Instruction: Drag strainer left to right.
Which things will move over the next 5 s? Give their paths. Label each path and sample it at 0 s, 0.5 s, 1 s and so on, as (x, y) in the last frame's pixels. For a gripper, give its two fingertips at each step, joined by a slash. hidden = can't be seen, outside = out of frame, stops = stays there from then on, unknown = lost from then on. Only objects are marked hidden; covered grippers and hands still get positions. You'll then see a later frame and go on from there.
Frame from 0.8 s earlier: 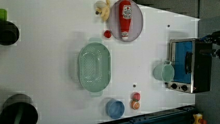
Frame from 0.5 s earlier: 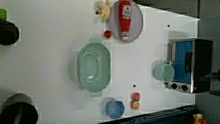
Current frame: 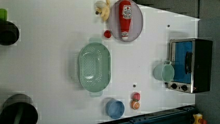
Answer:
green oval strainer: (94, 67) (94, 67) (94, 67) (94, 67) (95, 67) (96, 66) (101, 64) (112, 62) (123, 63) (134, 63) (145, 63)
black robot gripper: outside outside outside (87, 65)/(91, 82) (91, 62)/(94, 79) (94, 59)/(96, 76) (101, 57)/(102, 72) (112, 56)/(112, 71) (123, 57)/(123, 71) (133, 57)/(133, 71) (144, 58)/(144, 72)

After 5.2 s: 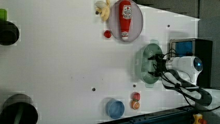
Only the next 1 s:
black robot gripper: (148, 59)/(148, 72) (152, 57)/(154, 71) (177, 58)/(182, 73)

